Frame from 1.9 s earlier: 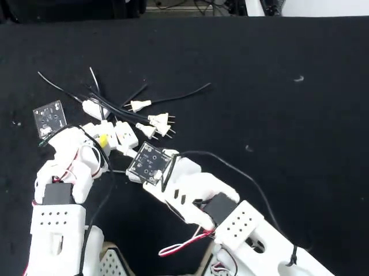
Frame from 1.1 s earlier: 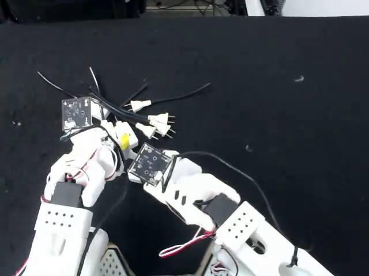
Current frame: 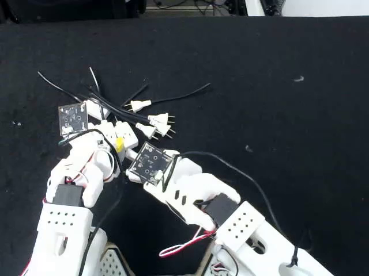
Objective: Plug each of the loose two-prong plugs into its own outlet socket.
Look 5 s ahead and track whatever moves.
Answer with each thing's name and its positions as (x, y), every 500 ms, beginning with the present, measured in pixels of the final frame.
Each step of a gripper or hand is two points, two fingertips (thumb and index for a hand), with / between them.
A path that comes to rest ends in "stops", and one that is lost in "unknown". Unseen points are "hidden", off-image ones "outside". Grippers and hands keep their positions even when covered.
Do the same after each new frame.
white two-prong plug with black cord: (133, 155) (134, 154) (137, 151) (143, 156) (149, 160) (153, 164) (148, 168) (147, 169) (149, 168) (159, 167) (171, 169)
left gripper: (101, 132)/(121, 137) (103, 133)/(123, 139) (105, 136)/(124, 142) (95, 137)/(114, 142) (86, 139)/(104, 143) (78, 140)/(96, 143) stops
right gripper: (131, 159)/(136, 151) (133, 158)/(138, 150) (135, 156)/(140, 148) (141, 160)/(146, 152) (147, 164)/(152, 156) (150, 168)/(156, 161) (146, 171)/(152, 164) (145, 171)/(151, 164) (147, 170)/(153, 164) (156, 170)/(162, 163) (170, 173)/(176, 166)

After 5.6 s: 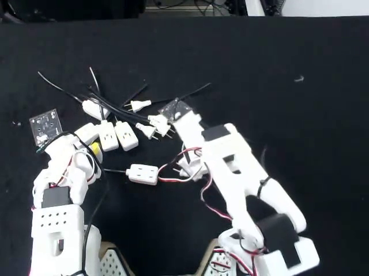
white two-prong plug with black cord: (187, 172) (187, 172) (187, 172) (185, 171) (183, 166) (173, 154) hidden hidden hidden hidden hidden
left gripper: (78, 140)/(96, 143) (78, 140)/(96, 143) (78, 140)/(96, 143) (78, 140)/(96, 143) (78, 140)/(96, 143) (77, 137)/(96, 140) (89, 127)/(110, 130) (107, 122)/(130, 127) (122, 124)/(144, 132) (121, 129)/(142, 137) (121, 135)/(141, 142)
right gripper: (187, 177)/(193, 169) (187, 177)/(192, 169) (187, 177)/(192, 169) (185, 176)/(190, 168) (183, 170)/(187, 162) (172, 159)/(177, 151) (159, 151)/(165, 143) (156, 150)/(161, 142) (156, 149)/(161, 142) (152, 146)/(158, 139) (149, 143)/(155, 136)

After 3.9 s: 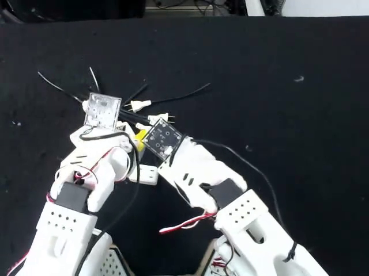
left gripper: (122, 123)/(144, 131) (121, 128)/(143, 136) (121, 134)/(141, 141) (121, 137)/(140, 144) (121, 137)/(141, 145) (120, 137)/(140, 145) (115, 137)/(134, 144) (108, 135)/(127, 141) (108, 135)/(127, 141) (117, 142)/(137, 150) (103, 140)/(122, 146)
right gripper: (156, 150)/(162, 143) (153, 147)/(159, 140) (150, 144)/(155, 136) (148, 141)/(153, 133) (147, 139)/(153, 132) (145, 139)/(151, 131) (143, 143)/(149, 135) (139, 147)/(144, 139) stops

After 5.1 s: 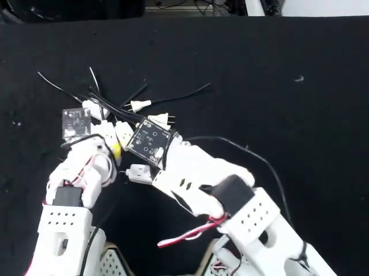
left gripper: (99, 139)/(118, 144) (94, 147)/(113, 152) (89, 155)/(107, 160) (85, 162)/(103, 166) stops
right gripper: (138, 144)/(143, 136) (138, 155)/(143, 147) (139, 166)/(143, 158) (139, 175)/(143, 167) (138, 176)/(142, 168) (137, 176)/(141, 168) (138, 175)/(142, 167) stops

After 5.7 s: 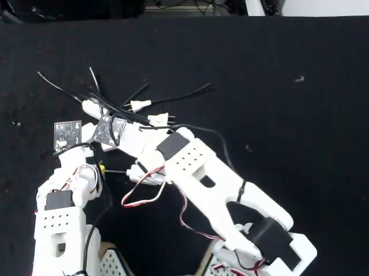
white outlet socket with black cord: (144, 175) (144, 176) (144, 177) (147, 176) (148, 174) (145, 176) (144, 177) (140, 179) (152, 168) (194, 141) (242, 109)
white two-prong plug with black cord: (141, 170) (140, 173) (139, 175) (143, 171) (144, 169) (142, 172) (141, 174) (138, 177) (151, 166) (193, 138) (243, 106)
left gripper: (85, 162)/(103, 166) (85, 162)/(103, 166) (85, 162)/(103, 166) (85, 162)/(103, 166) (85, 162)/(103, 166) (85, 162)/(102, 165) (76, 162)/(94, 165) (63, 166)/(80, 167) (63, 166)/(80, 167) (62, 165)/(80, 166) (61, 163)/(79, 164)
right gripper: (140, 175)/(144, 167) (139, 177)/(143, 169) (139, 179)/(143, 171) (143, 176)/(147, 168) (144, 174)/(148, 166) (141, 176)/(145, 168) (140, 178)/(144, 170) (137, 181)/(141, 172) (149, 170)/(154, 161) (191, 140)/(197, 135) (240, 106)/(247, 105)

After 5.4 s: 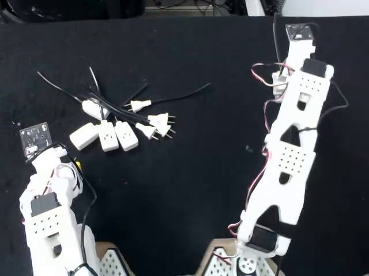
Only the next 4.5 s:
white outlet socket with black cord: (281, 85) (282, 88) (288, 93) hidden hidden (288, 93) stops
white two-prong plug with black cord: (283, 81) (284, 84) (290, 89) hidden hidden (290, 89) stops
right gripper: (279, 79)/(288, 81) (280, 78)/(291, 80) (280, 58)/(300, 62) (259, 37)/(282, 38) (215, 65)/(236, 61) (170, 93)/(190, 84) (157, 125)/(175, 114) (144, 157)/(159, 145) (133, 159)/(148, 147) (122, 162)/(136, 149)
human hand: outside (349, 274)/(365, 261) (355, 275)/(367, 269) outside outside outside outside outside outside outside

